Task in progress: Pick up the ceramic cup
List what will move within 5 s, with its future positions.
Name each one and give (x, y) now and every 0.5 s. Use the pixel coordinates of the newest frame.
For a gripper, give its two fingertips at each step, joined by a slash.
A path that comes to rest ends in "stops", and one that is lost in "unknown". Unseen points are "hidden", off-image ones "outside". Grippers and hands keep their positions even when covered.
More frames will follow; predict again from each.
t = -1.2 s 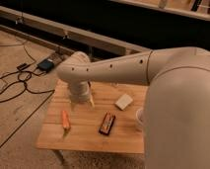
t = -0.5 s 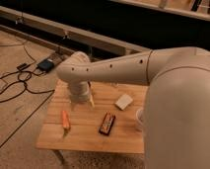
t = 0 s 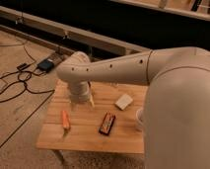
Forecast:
robot's right gripper: (73, 111)/(94, 109) (73, 111)/(94, 109) (73, 111)/(94, 109) (73, 111)/(94, 109) (73, 111)/(94, 109) (73, 111)/(94, 109) (73, 111)/(94, 109) (73, 111)/(94, 109) (79, 109)/(99, 108) (94, 106)/(113, 106) (108, 105)/(127, 108)

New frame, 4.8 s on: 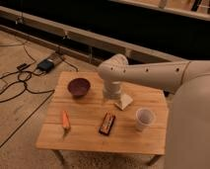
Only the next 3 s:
translucent white cup: (145, 119) (145, 119) (145, 120) (143, 119) (141, 116) (135, 113) (128, 106)
robot's right gripper: (103, 106)/(122, 107) (116, 107)/(135, 110) (124, 109)/(143, 114) (125, 112)/(143, 117) (126, 113)/(137, 116) (127, 109)/(128, 110) (121, 102)/(122, 103)

